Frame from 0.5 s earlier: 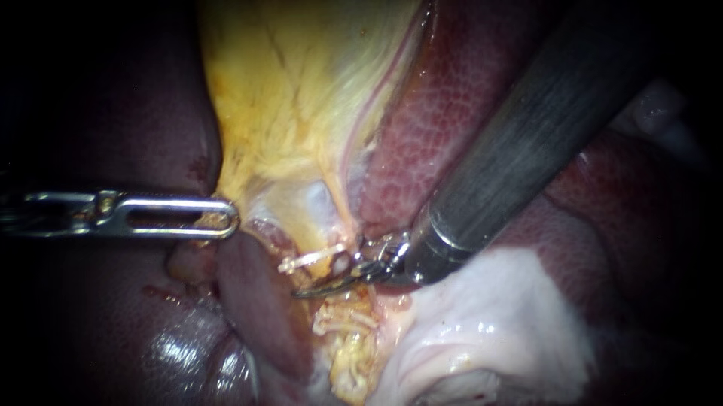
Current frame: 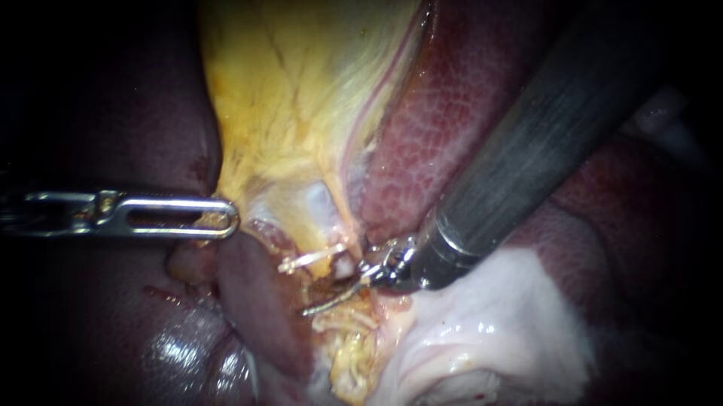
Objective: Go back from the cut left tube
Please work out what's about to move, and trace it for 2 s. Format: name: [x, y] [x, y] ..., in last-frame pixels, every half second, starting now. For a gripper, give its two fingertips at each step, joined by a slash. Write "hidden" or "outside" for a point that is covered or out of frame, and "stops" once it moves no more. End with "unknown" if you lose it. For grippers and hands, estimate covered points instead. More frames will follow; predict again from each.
yellow gallbladder with clipped duct: [311, 118] [311, 118] [311, 118] [318, 118] [329, 117]
left forceps gripper: [237, 214]/[235, 222] [237, 214]/[235, 222] [237, 214]/[235, 222] [255, 216]/[253, 224] [282, 219]/[280, 227]
right scissors gripper: [303, 314]/[308, 298] [310, 323]/[319, 301] [393, 299]/[387, 258] [438, 251]/[425, 201] [443, 244]/[430, 191]

